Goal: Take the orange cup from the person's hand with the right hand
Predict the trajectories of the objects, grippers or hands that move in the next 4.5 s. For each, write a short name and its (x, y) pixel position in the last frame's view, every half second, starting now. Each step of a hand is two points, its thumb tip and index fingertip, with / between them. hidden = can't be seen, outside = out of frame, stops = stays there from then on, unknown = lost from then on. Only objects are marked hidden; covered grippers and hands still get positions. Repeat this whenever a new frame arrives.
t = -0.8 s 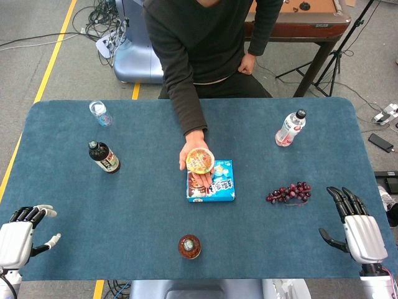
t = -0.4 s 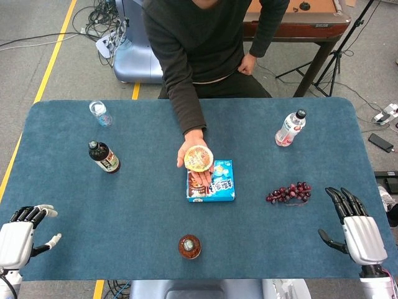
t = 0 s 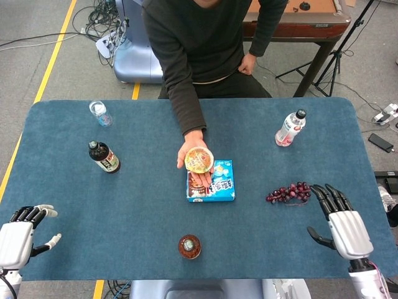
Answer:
orange jelly cup: (199, 160) (200, 160) (200, 160) (199, 160) (198, 161) (196, 162) (219, 156) (249, 161) (255, 168) (251, 168)
left robot hand: (60, 235)/(57, 214) (58, 237)/(55, 216) (55, 238)/(51, 217) (52, 239)/(48, 218) (52, 239)/(47, 219) (51, 240)/(47, 220) (51, 240)/(47, 220) (53, 240)/(49, 219) stops
right robot hand: (308, 227)/(311, 187) (265, 213)/(256, 174) (231, 194)/(218, 156) (209, 180)/(196, 144) (200, 176)/(188, 144) (195, 175)/(185, 148) (220, 170)/(210, 140) (248, 175)/(240, 146) (254, 180)/(247, 154) (255, 179)/(249, 149)

